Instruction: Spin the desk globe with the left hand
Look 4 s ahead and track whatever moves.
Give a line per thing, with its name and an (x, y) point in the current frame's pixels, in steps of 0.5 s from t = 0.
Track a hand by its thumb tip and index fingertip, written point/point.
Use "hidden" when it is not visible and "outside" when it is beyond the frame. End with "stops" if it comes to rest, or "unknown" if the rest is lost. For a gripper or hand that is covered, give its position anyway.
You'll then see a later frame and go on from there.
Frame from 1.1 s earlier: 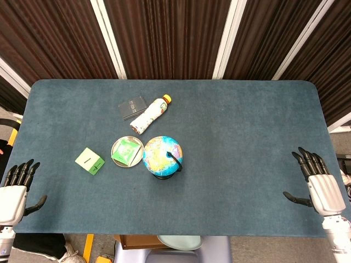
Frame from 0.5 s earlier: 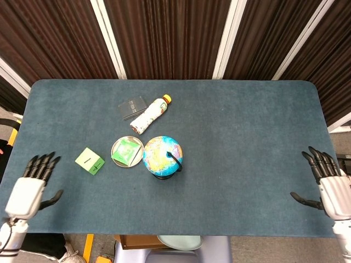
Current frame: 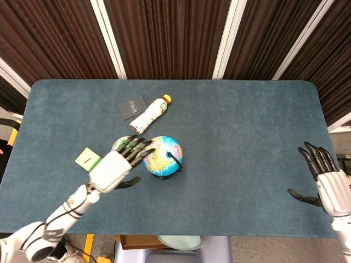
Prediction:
left hand: (139, 178)/(155, 149) (172, 174)/(192, 150) (179, 166)/(197, 145) (167, 167)/(184, 143) (157, 173)/(175, 149) (170, 172)/(189, 149) (181, 167)/(198, 146) (166, 165)/(182, 140) (137, 164)/(150, 134)
right hand: (288, 190)/(298, 148) (289, 188)/(300, 146) (292, 188)/(303, 146) (293, 190)/(305, 148) (292, 190)/(304, 149) (294, 191)/(307, 149) (297, 191)/(310, 150) (295, 191)/(308, 149) (292, 190)/(303, 149)

